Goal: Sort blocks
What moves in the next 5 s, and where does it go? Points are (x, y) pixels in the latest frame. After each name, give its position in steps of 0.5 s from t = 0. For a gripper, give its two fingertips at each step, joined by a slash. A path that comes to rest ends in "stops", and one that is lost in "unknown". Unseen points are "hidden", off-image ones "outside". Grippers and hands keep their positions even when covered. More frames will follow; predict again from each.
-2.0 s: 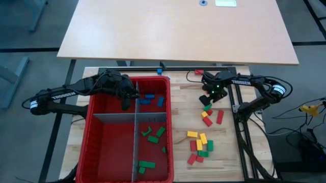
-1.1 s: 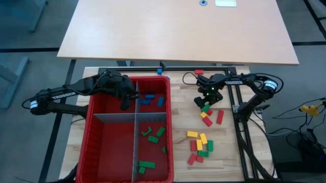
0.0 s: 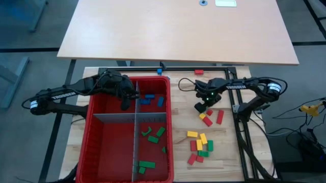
green cylinder block: (205, 108) (206, 108) (207, 108) (207, 108) (208, 108) (209, 107) (205, 104) (188, 109) (171, 125) (159, 136) (151, 147)
green triangular block: (164, 149) (164, 149) (164, 149) (164, 149) (164, 149) (164, 149) (164, 149) (164, 149) (164, 149) (164, 151) (164, 159)
right gripper: (203, 103)/(210, 108) (203, 104)/(210, 108) (203, 104)/(210, 108) (204, 104)/(211, 108) (205, 104)/(211, 108) (206, 104)/(211, 108) (203, 100)/(206, 106) (190, 105)/(187, 113) (172, 118)/(172, 129) (163, 122)/(165, 133) (178, 117)/(180, 132)

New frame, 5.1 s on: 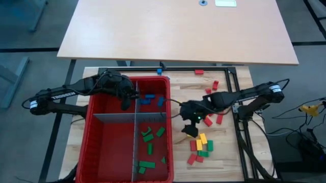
green cylinder block: (150, 149) (142, 148) stops
green rectangular block: (210, 145) (210, 145) (210, 145) hidden hidden hidden hidden (200, 129) (178, 128) (166, 128) (158, 128)
right gripper: (181, 116)/(182, 131) (196, 124)/(199, 136) (204, 135)/(207, 145) (206, 138)/(209, 148) (208, 140)/(210, 149) (207, 135)/(207, 145) (206, 131)/(205, 140) (202, 127)/(198, 136) (180, 126)/(176, 135) (174, 121)/(171, 131) (172, 115)/(170, 126)

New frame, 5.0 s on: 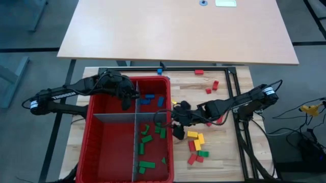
right gripper: (172, 115)/(170, 126) (192, 131)/(193, 143) (203, 146)/(203, 158) (203, 148)/(203, 159) (204, 149)/(205, 159) (204, 149)/(206, 159) (203, 149)/(206, 159) (203, 149)/(205, 158) (203, 149)/(204, 158) stops

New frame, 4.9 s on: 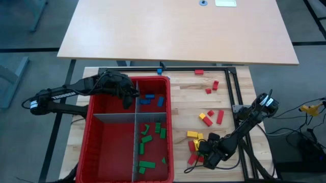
green rectangular block: (202, 154) (202, 154) (202, 154) (191, 147) (181, 141) (169, 135) (160, 131) (157, 128) stops
right gripper: (202, 150)/(203, 157) (202, 150)/(202, 157) (202, 150)/(202, 157) (193, 144)/(193, 151) (183, 137)/(184, 145) (173, 131)/(174, 139) (170, 125)/(171, 136) (182, 124)/(182, 138) (192, 128)/(194, 140) (199, 124)/(200, 134) (198, 111)/(204, 119)

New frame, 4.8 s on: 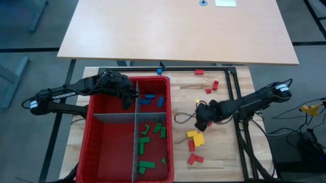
small yellow cube: hidden hidden hidden hidden (188, 99) (179, 97) (170, 94) (167, 93) (167, 92) (166, 92) (162, 96)
left gripper: (138, 93)/(137, 97) (138, 93)/(137, 97) (138, 93)/(137, 97) (138, 93)/(137, 97) (141, 92)/(139, 97) (149, 93)/(146, 101) (156, 91)/(154, 103) (162, 90)/(162, 100) (163, 90)/(165, 100) (164, 91)/(166, 100) (167, 93)/(168, 102)
right gripper: (198, 111)/(203, 119) (199, 112)/(205, 119) (199, 113)/(205, 119) (199, 110)/(204, 116) (194, 100)/(192, 107) (182, 94)/(177, 101) (173, 91)/(167, 98) (171, 90)/(165, 97) (171, 89)/(165, 97) (169, 89)/(163, 97) (165, 93)/(160, 100)

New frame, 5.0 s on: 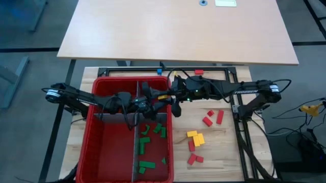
small yellow cube: (162, 96) (162, 96) (159, 95) (149, 98) (139, 101) (130, 104) hidden hidden hidden hidden hidden
red rectangular block: (192, 146) (192, 146) (192, 146) (192, 146) (192, 146) (192, 146) (192, 146) (192, 146) (191, 146) (191, 146) (185, 149)
left gripper: (167, 93)/(168, 102) (166, 93)/(168, 100) (162, 91)/(164, 99) (149, 89)/(152, 100) (135, 86)/(139, 101) (128, 86)/(132, 104) (144, 97)/(144, 115) (148, 98)/(148, 114) stops
right gripper: (165, 93)/(160, 100) (165, 93)/(160, 100) (163, 90)/(161, 102) (169, 92)/(167, 105) (174, 94)/(173, 108) (181, 100)/(180, 114) (193, 122)/(196, 133) (194, 129)/(199, 139) (195, 134)/(201, 143) stops

